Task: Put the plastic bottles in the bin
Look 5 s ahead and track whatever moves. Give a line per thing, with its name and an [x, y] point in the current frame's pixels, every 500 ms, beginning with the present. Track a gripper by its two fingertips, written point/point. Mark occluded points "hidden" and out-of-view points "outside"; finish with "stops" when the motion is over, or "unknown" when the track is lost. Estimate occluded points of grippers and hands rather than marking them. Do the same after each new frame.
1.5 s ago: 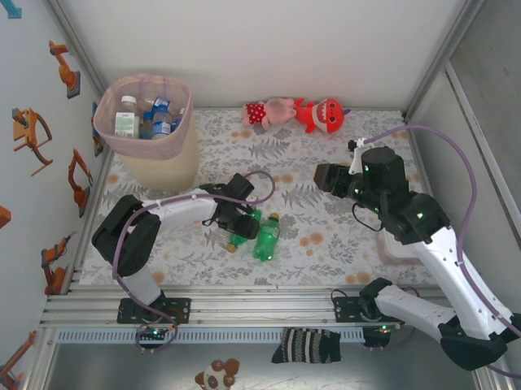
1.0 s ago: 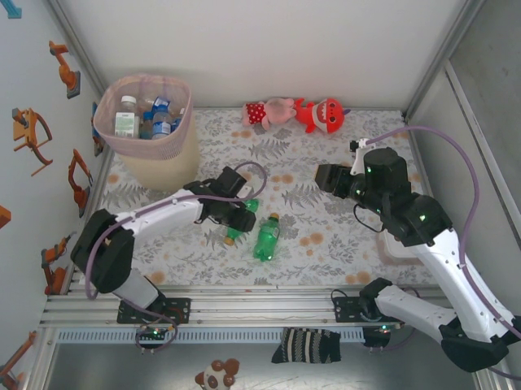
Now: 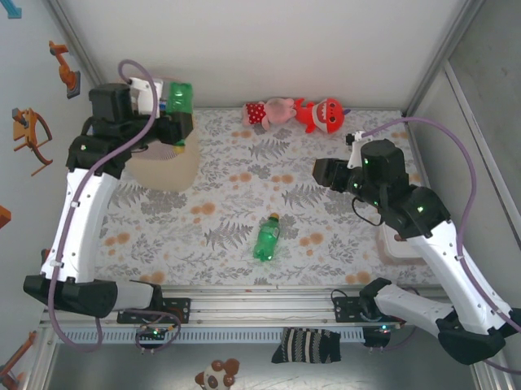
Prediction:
slim green plastic bottle: [179, 114] [166, 116] [153, 117] [142, 120] [143, 127] [145, 130] [147, 132] [147, 132] [149, 132] hidden [150, 132]
robot's left gripper: [175, 114]/[191, 118] [128, 102]/[145, 102] [131, 113]/[146, 112] [136, 123]/[155, 121] [121, 100]/[144, 99] [139, 112]/[152, 111] [139, 119]/[155, 118] [142, 119]/[150, 119] [147, 124]/[154, 124] [170, 117]/[180, 119] [225, 155]/[237, 162]
robot's right gripper: [317, 164]/[334, 165] [320, 165]/[338, 167] [322, 168]/[338, 170] [322, 170]/[339, 172] [321, 170]/[337, 172] [322, 171]/[339, 172] [322, 170]/[338, 172] [320, 171]/[337, 173] [320, 171]/[337, 173] [321, 171]/[337, 173] [324, 175]/[341, 177]

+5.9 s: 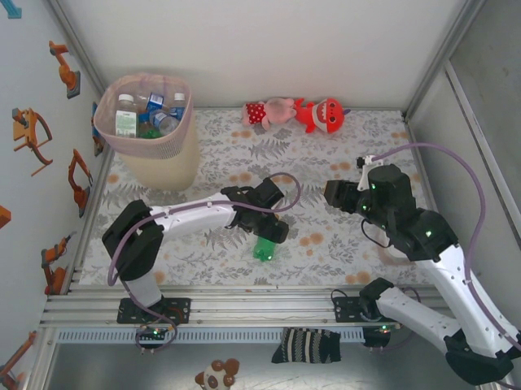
wide green plastic bottle: [267, 238] [266, 238] [262, 228] [253, 205] [228, 170] [181, 117] [161, 109] [150, 113] [142, 115] stops
robot's left gripper: [258, 225]/[281, 235] [260, 231]/[279, 240] [261, 231]/[278, 238] [254, 210]/[270, 216] [227, 156]/[244, 162] [174, 107]/[194, 111] [136, 103]/[155, 105] [136, 107]/[158, 109] [126, 97]/[154, 100] [134, 113]/[150, 114] [130, 159]/[158, 159]
robot's right gripper: [329, 185]/[346, 187] [329, 188]/[347, 190] [332, 188]/[350, 190] [332, 188]/[350, 190] [330, 187]/[348, 189] [329, 183]/[347, 185] [328, 175]/[346, 177] [327, 173]/[345, 175] [327, 172]/[346, 174] [328, 172]/[346, 173] [335, 179]/[356, 180]

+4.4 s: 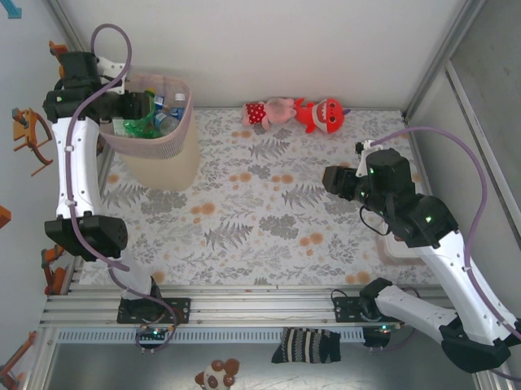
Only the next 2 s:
robot's left gripper: [130, 103]/[147, 105] [129, 145]/[153, 146] [137, 192]/[165, 186] [134, 203]/[161, 194] [145, 189]/[171, 187]
robot's right gripper: [327, 172]/[346, 173] [332, 176]/[351, 177] [343, 192]/[377, 193] [352, 201]/[382, 202] [356, 181]/[386, 185]

